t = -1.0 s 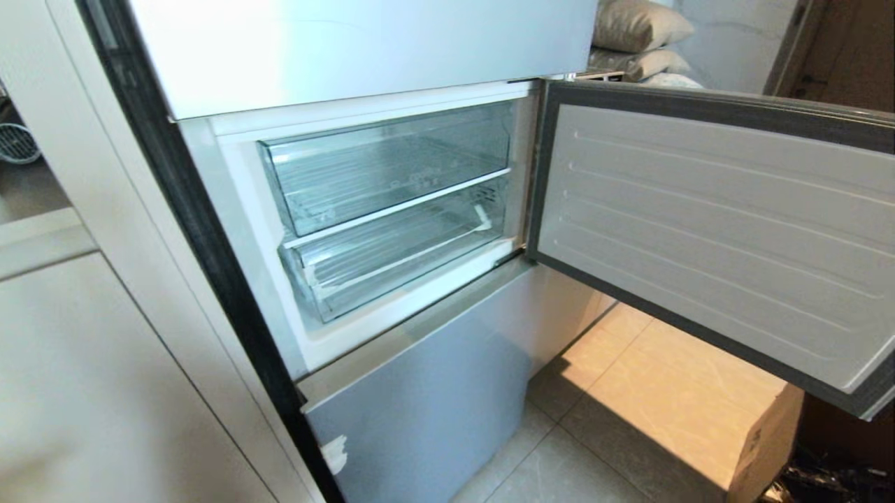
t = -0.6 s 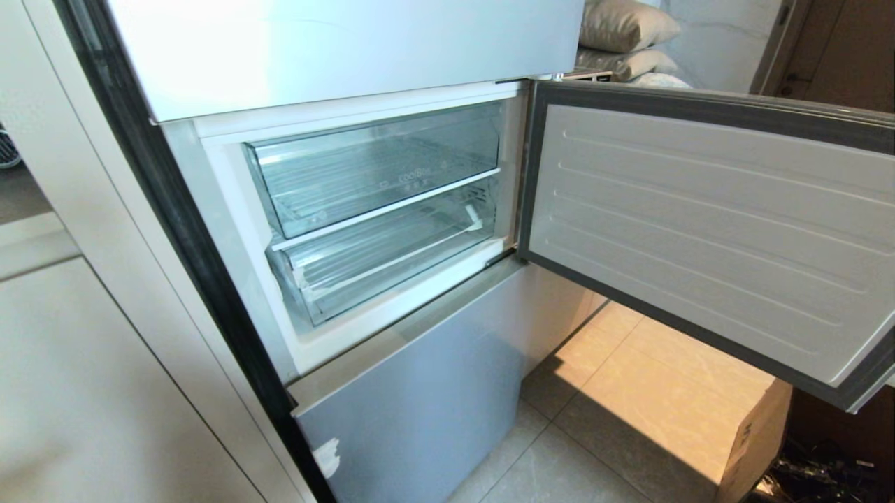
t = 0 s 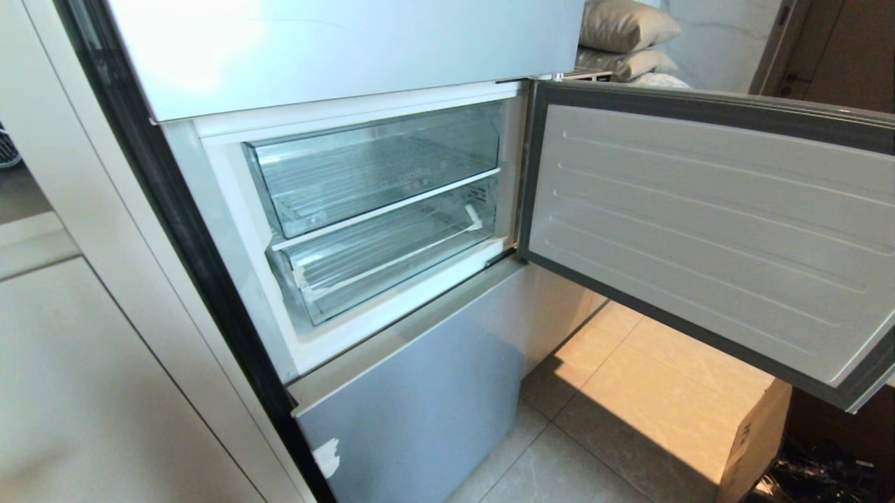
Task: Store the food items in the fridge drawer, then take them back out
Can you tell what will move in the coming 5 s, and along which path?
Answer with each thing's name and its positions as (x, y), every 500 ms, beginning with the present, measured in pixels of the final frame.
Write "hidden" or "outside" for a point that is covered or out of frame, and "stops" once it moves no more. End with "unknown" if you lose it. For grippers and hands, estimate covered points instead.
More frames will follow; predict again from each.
silver fridge door: (715, 224) (715, 224) (715, 224) (715, 224) (719, 243) (721, 267) (668, 283) (574, 283) (459, 269) (376, 231) (366, 225)
robot's right gripper: outside outside outside outside outside outside outside (671, 232) (541, 218) (466, 190) (455, 192)

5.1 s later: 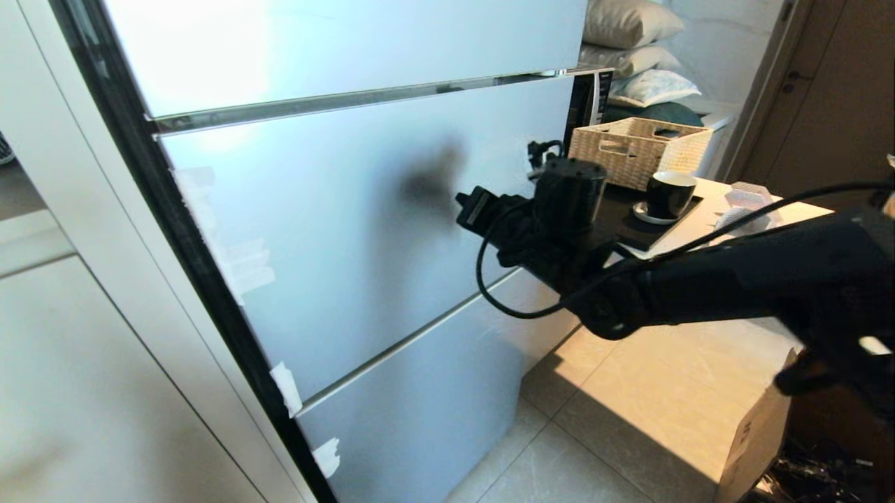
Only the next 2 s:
robot's right gripper: (468, 197) (702, 301) outside outside outside

